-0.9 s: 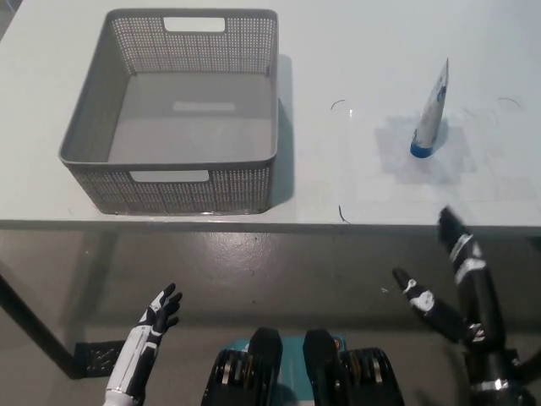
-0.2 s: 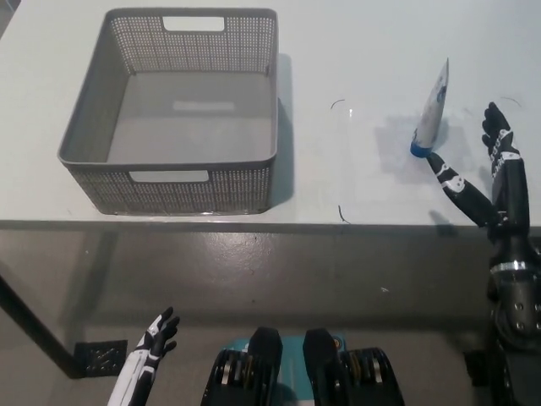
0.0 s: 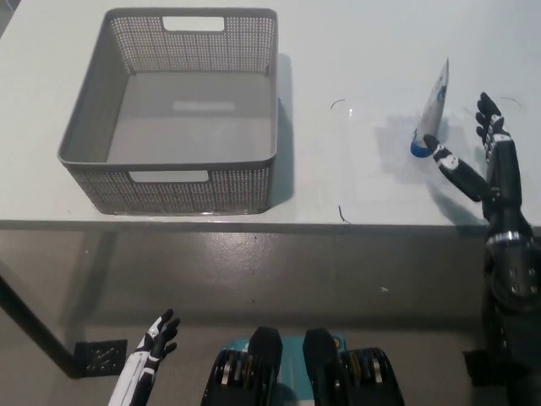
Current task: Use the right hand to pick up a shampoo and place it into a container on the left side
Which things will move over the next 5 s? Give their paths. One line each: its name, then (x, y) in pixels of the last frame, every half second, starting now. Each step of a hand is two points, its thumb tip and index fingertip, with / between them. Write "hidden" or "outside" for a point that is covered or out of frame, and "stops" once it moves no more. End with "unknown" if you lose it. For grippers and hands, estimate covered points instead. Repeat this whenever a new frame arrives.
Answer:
white shampoo tube with blue cap: (431, 115) (431, 115) (431, 115) (433, 117) (440, 124) (449, 119) (420, 55) (339, 14) (231, 25) (210, 78) (213, 128)
left robot hand: (161, 336)/(171, 310) (161, 335)/(171, 310) (162, 334)/(171, 308) (163, 329)/(173, 302) (164, 322)/(175, 295) (165, 317)/(176, 289) (165, 314)/(177, 286) (166, 312)/(178, 284) (173, 305)/(184, 276) (180, 293)/(193, 265) (187, 288)/(199, 260)
right robot hand: (426, 137)/(484, 94) (421, 114)/(473, 82) (414, 94)/(461, 69) (411, 95)/(437, 68) (417, 112)/(418, 76) (424, 103)/(424, 65) (393, 28)/(394, 12) (312, 2)/(309, 0) (193, 0)/(189, 0) (173, 47)/(167, 20) (184, 46)/(208, 12)

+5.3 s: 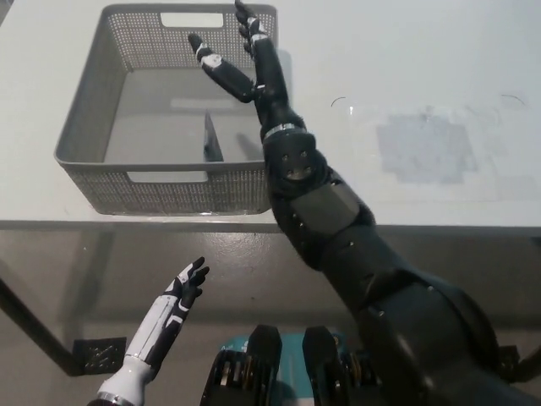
left robot hand: (190, 286)/(203, 258) (201, 285)/(206, 254) (198, 291)/(205, 262) (189, 306)/(199, 279) (177, 316)/(189, 290) (177, 323)/(185, 297) (181, 328)/(185, 302) (184, 330)/(186, 303) (185, 327)/(186, 299) (187, 323)/(186, 296) (186, 321)/(186, 294)
right robot hand: (192, 36)/(238, 3) (249, 0)/(309, 0) (361, 115)/(428, 75) (387, 262)/(443, 194) (375, 329)/(420, 268) (372, 337)/(415, 277) (374, 337)/(413, 280) (376, 335)/(413, 281) (376, 332)/(412, 277) (375, 331)/(409, 274) (375, 331)/(409, 273)

